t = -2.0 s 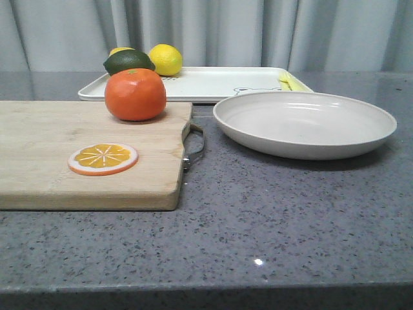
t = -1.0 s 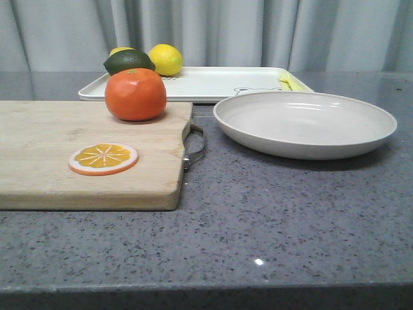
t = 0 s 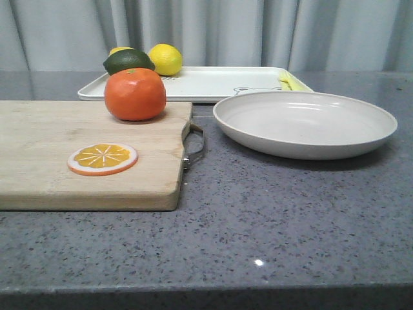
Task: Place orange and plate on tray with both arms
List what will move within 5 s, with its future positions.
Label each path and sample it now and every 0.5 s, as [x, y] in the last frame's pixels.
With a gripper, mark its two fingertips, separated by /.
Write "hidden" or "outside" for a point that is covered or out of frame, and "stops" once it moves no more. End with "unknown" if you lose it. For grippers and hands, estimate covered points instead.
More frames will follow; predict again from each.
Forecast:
whole orange: [136, 94] [136, 94] [136, 94] [136, 94] [136, 94] [136, 94] [139, 89] [144, 83] [209, 90] [273, 102] [276, 108]
robot's left gripper: outside outside outside outside [30, 38]/[79, 27] [134, 46]/[183, 38] [151, 91]/[199, 88] [157, 93]/[191, 91] [239, 73]/[276, 70] [303, 102]/[343, 103] [299, 99]/[352, 100]

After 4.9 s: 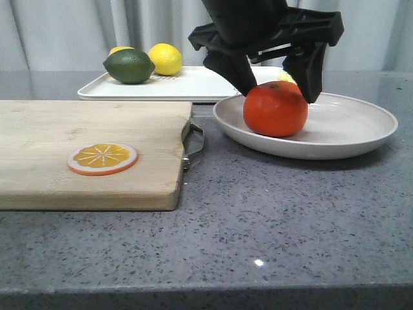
whole orange: [276, 108] [276, 108] [276, 108] [276, 108] [276, 108] [276, 108] [276, 108] [276, 108] [276, 109] [278, 110] [262, 92]
round white plate: [305, 125] [305, 125] [305, 125] [305, 125] [305, 125] [305, 125] [305, 125] [305, 125] [306, 125] [308, 125] [289, 107]
robot's left gripper: [299, 101]/[351, 103] [309, 62]/[356, 60] [291, 23]/[299, 22] [162, 5]/[162, 5] [13, 24]/[13, 24] outside stops
robot's right gripper: outside outside outside outside outside outside outside [393, 76]/outside [380, 116]/[410, 119] [383, 116]/[389, 117] [380, 114]/[385, 115]

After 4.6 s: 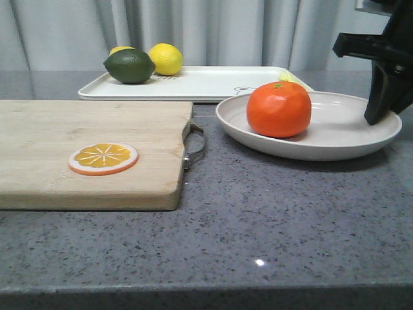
whole orange: [279, 110] [257, 88] [236, 66] [221, 55] [216, 60] [211, 66] [208, 68] stops
round white plate: [308, 125] [284, 102] [260, 79] [243, 66] [236, 70] [229, 73] [226, 76] stops
robot's right gripper: [383, 116]/[389, 117] [379, 111]/[383, 112] [351, 54]/[354, 55] [299, 62]/[302, 63] [285, 68]/[287, 69] [285, 71]/[287, 72] [279, 69]/[290, 74] [286, 61]/[298, 66] [307, 20]/[307, 20] outside outside

